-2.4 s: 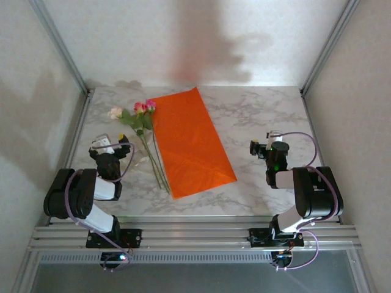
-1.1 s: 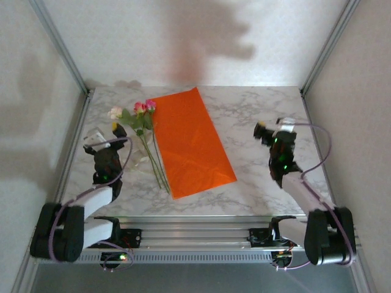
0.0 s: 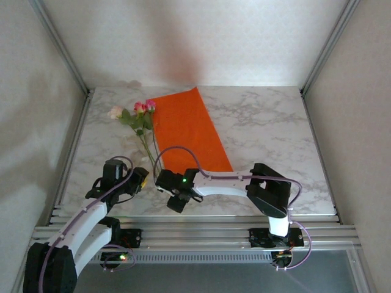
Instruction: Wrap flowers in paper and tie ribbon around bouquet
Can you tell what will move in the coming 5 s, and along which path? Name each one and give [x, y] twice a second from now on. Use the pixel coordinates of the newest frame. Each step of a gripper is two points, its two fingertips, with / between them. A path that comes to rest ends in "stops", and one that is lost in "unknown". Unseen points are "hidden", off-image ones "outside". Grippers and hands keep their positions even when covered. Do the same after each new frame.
orange wrapping paper: [189, 145] [191, 146] [193, 147] [200, 148] [222, 150] [221, 149] [213, 146] [214, 127] [216, 137] [215, 139] [223, 142]
robot's left gripper: [146, 178]/[148, 173] [156, 178]/[157, 175] [176, 178]/[176, 178] [184, 171]/[184, 171] [185, 167]/[185, 167] [212, 160]/[212, 160] [200, 158]/[200, 158] [181, 152]/[181, 152] [175, 144]/[175, 144] [203, 158]/[203, 158] [199, 156]/[199, 156]
robot's right gripper: [176, 205]/[183, 191] [180, 190]/[180, 190] [191, 172]/[191, 172] [229, 150]/[229, 150] [265, 153]/[265, 153] [260, 150]/[260, 150] [268, 139]/[268, 139] [281, 152]/[281, 152] [288, 157]/[300, 165] [234, 130]/[242, 133] [250, 149]/[256, 152]

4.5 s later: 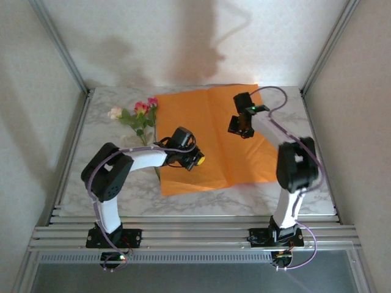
orange wrapping paper: [215, 139] [223, 142] [232, 145] [238, 148] [230, 148] stops
coral pink rose: [147, 136] [147, 136] [147, 136] [147, 136] [146, 136] [146, 136] [144, 136] [142, 136] [142, 134] [142, 126] [153, 113]
robot's left gripper: [203, 159]/[203, 159] [199, 155]/[199, 155] [192, 130]/[192, 130] [206, 154]/[206, 154] [189, 145]/[191, 142] [148, 142]/[154, 139] [145, 151]/[150, 149] [139, 148]/[145, 145] [141, 152]/[144, 150] [140, 149]/[140, 149] [156, 121]/[156, 121]
robot's right gripper: [234, 130]/[242, 133] [250, 150]/[256, 153] [244, 165]/[250, 169] [246, 152]/[253, 155] [238, 161]/[246, 163] [239, 162]/[247, 164] [239, 162]/[247, 164] [239, 162]/[247, 164] [239, 162]/[247, 164] [239, 162]/[247, 164] [238, 156]/[248, 160]

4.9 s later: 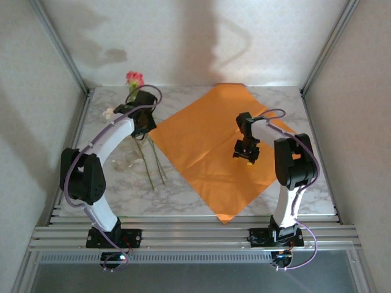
coral pink rose: [144, 114] [187, 111] [230, 109] [222, 118] stops
magenta rose: [153, 131] [153, 131] [153, 131] [153, 131] [153, 131] [153, 131] [146, 131] [185, 114] [224, 98] [230, 111] [231, 114]
robot's left gripper: [144, 128]/[144, 128] [213, 113]/[213, 113] [226, 121]/[226, 121] [210, 111]/[219, 109] [152, 141]/[158, 139] [152, 150]/[157, 149] [147, 148]/[147, 148] [166, 110]/[166, 110] [223, 118]/[223, 118] [226, 126]/[232, 125] [172, 114]/[182, 111]
robot's right gripper: [239, 159]/[247, 163] [251, 145]/[260, 151] [252, 157]/[261, 162] [250, 159]/[259, 164] [244, 152]/[254, 156] [244, 152]/[254, 156] [244, 152]/[254, 156] [244, 150]/[254, 154] [248, 148]/[257, 153] stops

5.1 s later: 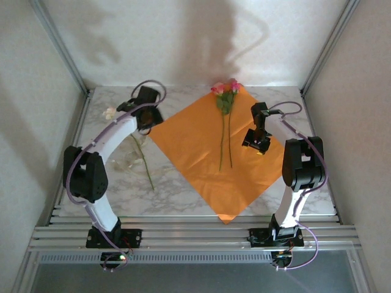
cream white rose: [131, 138] [131, 138] [131, 138] [131, 138] [145, 130] [180, 110] [215, 90] [221, 98] [226, 106] [232, 114] [232, 114]
robot's left gripper: [150, 123]/[159, 119] [142, 155]/[149, 153] [143, 156]/[150, 153] [144, 170]/[150, 168] [148, 167]/[148, 167] [157, 140]/[157, 140] [220, 132]/[220, 132] [236, 145]/[236, 145] [224, 142]/[230, 141] [206, 166]/[206, 166] [206, 166]/[206, 166]
robot's right gripper: [247, 148]/[257, 152] [246, 146]/[256, 150] [246, 146]/[256, 150] [246, 146]/[256, 150] [245, 146]/[255, 150] [248, 143]/[258, 147] [264, 140]/[274, 146] [264, 142]/[273, 148] [254, 147]/[264, 152] [226, 186]/[237, 186] [219, 196]/[230, 194]

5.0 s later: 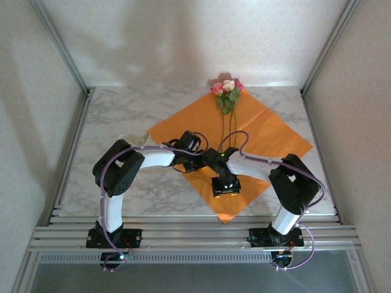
robot's left gripper: [206, 166]/[206, 166] [205, 166]/[205, 166] [185, 175]/[194, 170] [190, 182]/[194, 179] [187, 176]/[189, 174] [186, 176]/[189, 173] [185, 180]/[191, 172] [187, 183]/[194, 173] [188, 179]/[194, 170] [191, 175]/[191, 175] [193, 176]/[193, 176]
robot's right gripper: [219, 196]/[230, 194] [221, 195]/[225, 195] [221, 189]/[223, 189] [211, 201]/[220, 200] [203, 202]/[211, 198] [208, 199]/[208, 199] [207, 195]/[207, 195] [206, 191]/[206, 191] [205, 191]/[205, 191] [202, 189]/[208, 188] [205, 191]/[213, 181]

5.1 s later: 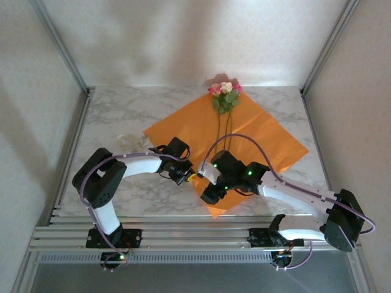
orange wrapping paper: [224, 148] [224, 147] [224, 145] [224, 143] [225, 142] stops
robot's left gripper: [193, 177]/[193, 177] [193, 175]/[193, 175] [190, 178]/[194, 173] [187, 177]/[195, 165] [192, 172]/[192, 172] [191, 174]/[191, 174] [191, 175]/[191, 175] [183, 177]/[189, 165] [191, 164]/[197, 158] [198, 173]/[202, 170] [198, 174]/[201, 171]
robot's right gripper: [203, 196]/[211, 182] [196, 206]/[201, 186] [203, 186]/[203, 185] [203, 183]/[203, 183] [201, 179]/[204, 174] [208, 186]/[217, 171] [221, 179]/[224, 173] [218, 159]/[218, 159] [221, 153]/[221, 153] [220, 159]/[225, 155] [235, 163]/[244, 167]

